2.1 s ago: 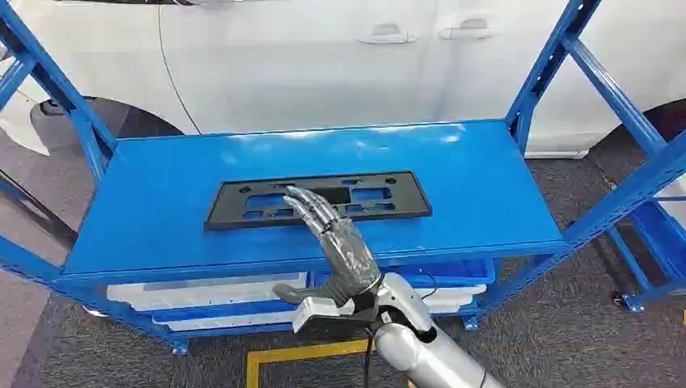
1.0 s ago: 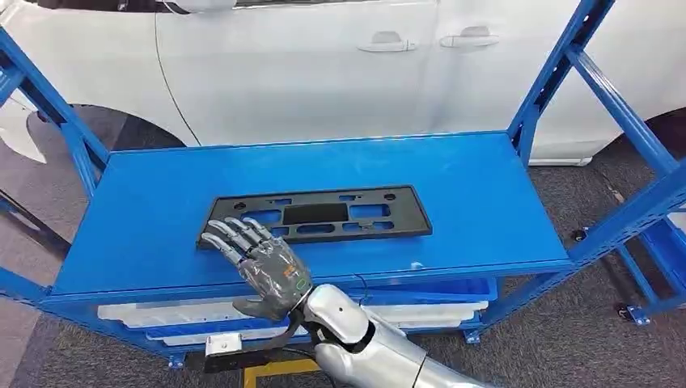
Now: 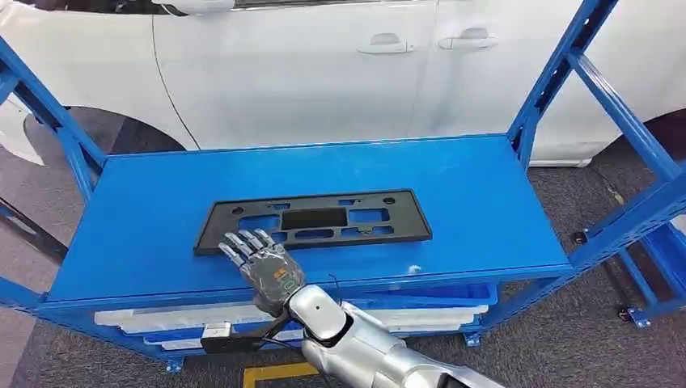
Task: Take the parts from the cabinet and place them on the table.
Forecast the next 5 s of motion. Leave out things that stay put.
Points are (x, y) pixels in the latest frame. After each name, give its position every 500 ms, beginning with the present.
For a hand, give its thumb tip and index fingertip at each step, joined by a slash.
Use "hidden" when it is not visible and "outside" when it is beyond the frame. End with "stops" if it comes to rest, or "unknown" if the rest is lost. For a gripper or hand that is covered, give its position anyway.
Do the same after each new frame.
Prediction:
black license plate holder: (314, 221) (306, 215) (298, 209) (296, 209) (302, 217) (305, 220) (307, 222) (295, 223) (311, 224) (307, 223) (304, 222)
five-fingered robot hand: (254, 299)/(220, 245) (257, 276)/(235, 217) (261, 253)/(250, 189) (255, 242)/(248, 175) (237, 250)/(221, 183) (225, 264)/(203, 194) (214, 279)/(188, 207) (240, 274)/(214, 209) (265, 271)/(241, 208) (277, 252)/(268, 203) (287, 237)/(289, 202)

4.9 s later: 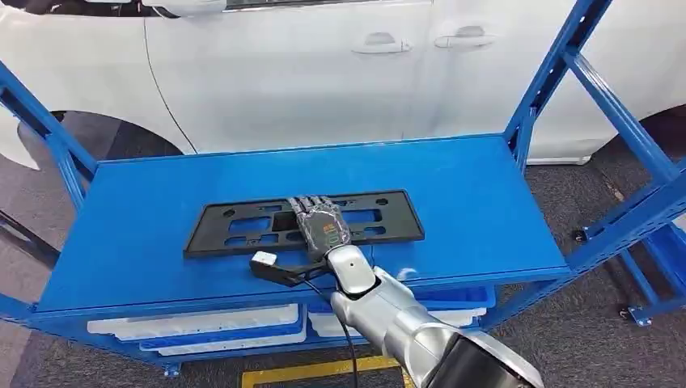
black license plate holder: (304, 222) (301, 221) (286, 203) (296, 155) (444, 142) (462, 152) (465, 158) (459, 179) (431, 162) (358, 239) (380, 280)
five-fingered robot hand: (287, 237)/(289, 199) (287, 236)/(286, 211) (284, 223)/(281, 199) (306, 196)/(307, 168) (408, 232)/(421, 192) (414, 265)/(414, 207) (420, 259)/(420, 206) (412, 282)/(413, 234) (409, 263)/(413, 217) outside outside

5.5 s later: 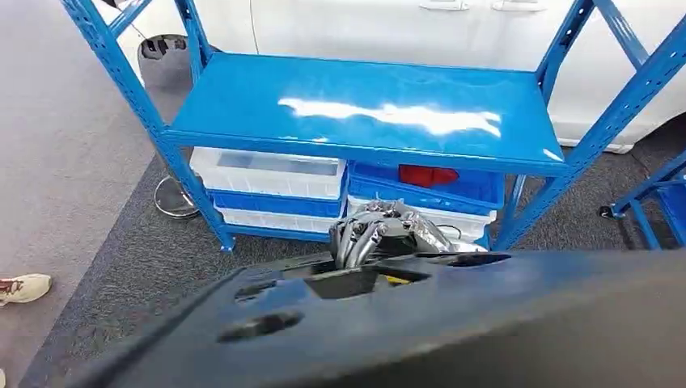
black license plate holder: (402, 322) (418, 315) (425, 320) (427, 321) (421, 315) (416, 308) (410, 306) (404, 311) (402, 312) (399, 313) (395, 316)
five-fingered robot hand: (359, 300)/(349, 268) (386, 295)/(375, 263) (387, 301)/(379, 271) (387, 301)/(380, 272) (385, 290)/(377, 260) (382, 280)/(374, 248) (379, 275)/(371, 244) (375, 280)/(366, 249) (373, 284)/(363, 254) (372, 287)/(362, 257) (369, 289)/(359, 259)

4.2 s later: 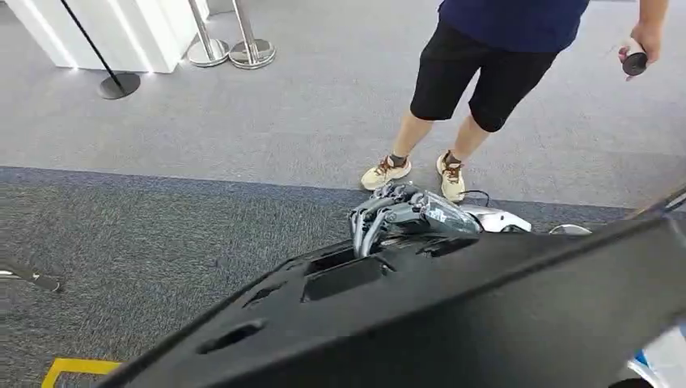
black license plate holder: (402, 311) (398, 314) (387, 315) (372, 307) (370, 300) (368, 296) (359, 302) (349, 301) (351, 303) (353, 305) (363, 309)
five-fingered robot hand: (373, 286)/(363, 256) (371, 288)/(360, 258) (367, 287)/(356, 257) (362, 280)/(352, 250) (360, 275)/(350, 244) (360, 272)/(349, 241) (361, 274)/(352, 242) (356, 274)/(347, 243) (357, 278)/(348, 248) (359, 282)/(349, 252) (361, 286)/(351, 256)

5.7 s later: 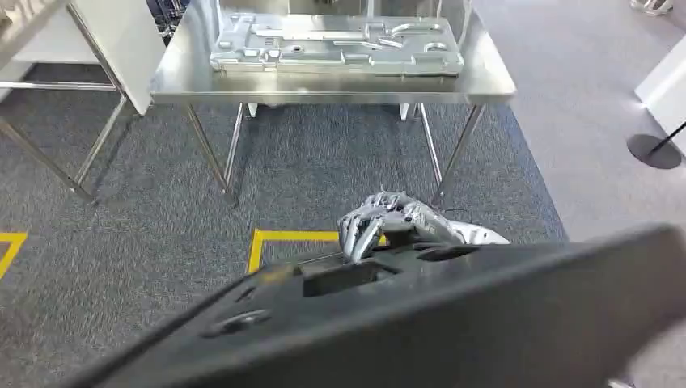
black license plate holder: (381, 316) (383, 320) (386, 324) (381, 324) (367, 300) (352, 222) (340, 204) (315, 202) (307, 200) (329, 223) (347, 250)
five-fingered robot hand: (364, 292)/(355, 262) (366, 295)/(356, 265) (367, 299)/(357, 269) (367, 296)/(357, 266) (369, 277)/(359, 243) (381, 248)/(372, 206) (385, 241)/(377, 198) (381, 243)/(376, 196) (382, 247)/(379, 196) (389, 254)/(384, 204) (393, 258)/(385, 210)

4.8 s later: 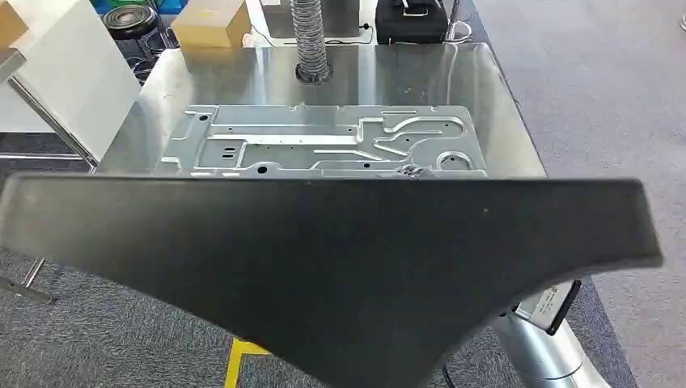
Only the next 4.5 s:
black license plate holder: (343, 259) (354, 236) (338, 289) (332, 284) (331, 245) (353, 121) (416, 99) (378, 144) (341, 189) (318, 217)
five-fingered robot hand: (391, 259)/(384, 212) (394, 255)/(386, 206) (399, 252)/(390, 210) (418, 255)/(412, 217) (416, 241)/(409, 203) (424, 170)/(418, 136) (404, 114)/(397, 84) (358, 160)/(346, 132) (312, 206)/(294, 179) (284, 234)/(264, 207)

